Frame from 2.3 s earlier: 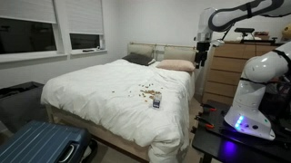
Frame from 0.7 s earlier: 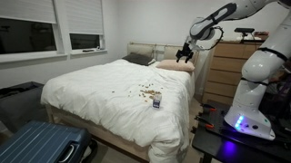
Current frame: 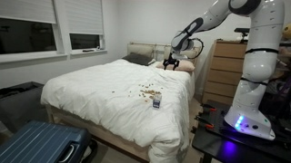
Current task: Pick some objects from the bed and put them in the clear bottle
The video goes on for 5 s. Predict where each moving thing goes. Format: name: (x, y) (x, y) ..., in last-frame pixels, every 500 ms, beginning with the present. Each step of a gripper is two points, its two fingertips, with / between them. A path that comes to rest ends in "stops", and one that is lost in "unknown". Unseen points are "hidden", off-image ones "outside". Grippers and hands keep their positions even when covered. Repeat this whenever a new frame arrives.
small brown nut: (159, 93) (159, 93) (159, 93) (159, 93) (159, 93) (159, 93) (159, 93) (159, 93) (159, 93) (162, 91) (166, 87)
gripper: (173, 70)/(165, 70) (169, 76)/(161, 76) (169, 80)/(161, 80) (167, 83)/(159, 84) (166, 85)/(158, 85) (164, 87)/(157, 88) (163, 90)/(156, 91) (164, 92)/(156, 92) (163, 92)/(157, 93) (161, 93)/(158, 93) (163, 92)/(163, 92)

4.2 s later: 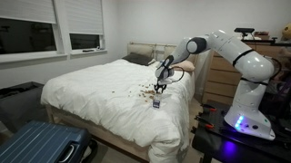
small brown nut: (159, 93) (163, 89) (167, 86) (167, 84) (165, 84) (162, 85) (161, 89) (160, 93) (158, 96) (157, 96) hidden
gripper: (162, 93)/(157, 93) (160, 93)/(160, 93) (166, 89)/(166, 89) (173, 80)/(172, 80) (170, 79)/(170, 79) (163, 83)/(163, 83) (161, 89)/(161, 89) (160, 94)/(160, 94) (158, 96)/(158, 96) (157, 97)/(157, 97) (158, 96)/(155, 98)

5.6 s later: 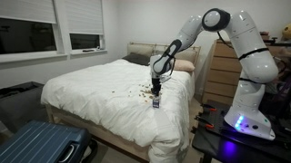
gripper: (157, 96)/(156, 98) (158, 96)/(155, 98) (157, 96)/(156, 97) (156, 94)/(156, 94) (156, 85)/(156, 85) (160, 79)/(158, 79) (163, 79)/(158, 81) (162, 82)/(157, 85) (160, 86)/(155, 89) (159, 90)/(154, 93) (159, 93)/(154, 96)

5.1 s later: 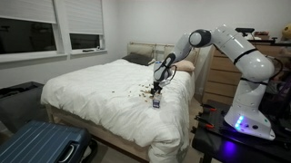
small brown nut: (156, 93) (156, 93) (156, 94) (157, 94) (159, 92) (162, 89) (161, 89) (160, 89) (159, 92) (159, 93) hidden
gripper: (159, 94)/(154, 97) (159, 96)/(154, 98) (157, 97)/(155, 98) (157, 97)/(157, 97) (157, 92)/(157, 92) (162, 88)/(162, 88) (163, 86)/(163, 86) (160, 88)/(160, 88) (160, 91)/(159, 91) (160, 93)/(159, 93) (161, 91)/(157, 93)

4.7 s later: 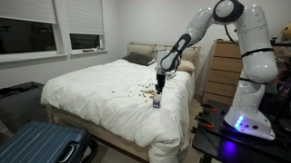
gripper: (161, 92)/(158, 94) (161, 87)/(157, 90) (164, 79)/(158, 81) (163, 77)/(157, 78) (160, 81)/(154, 83) (159, 87)/(154, 89) (159, 90)/(153, 92) (158, 92)/(153, 95) (158, 94)/(153, 97) (157, 96)/(153, 98) (155, 97)/(154, 98)

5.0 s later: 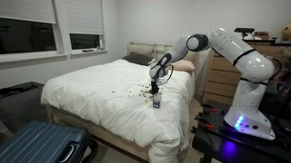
small brown nut: (154, 95) (155, 94) (160, 91) (165, 87) (164, 85) (162, 88) (160, 92) (158, 94) (157, 96) hidden hidden
gripper: (155, 97)/(154, 98) (154, 95)/(154, 95) (160, 91)/(160, 91) (165, 86)/(165, 86) (164, 85)/(164, 85) (162, 88)/(162, 88) (160, 91)/(160, 92) (158, 94)/(158, 94) (158, 95)/(158, 95) stops

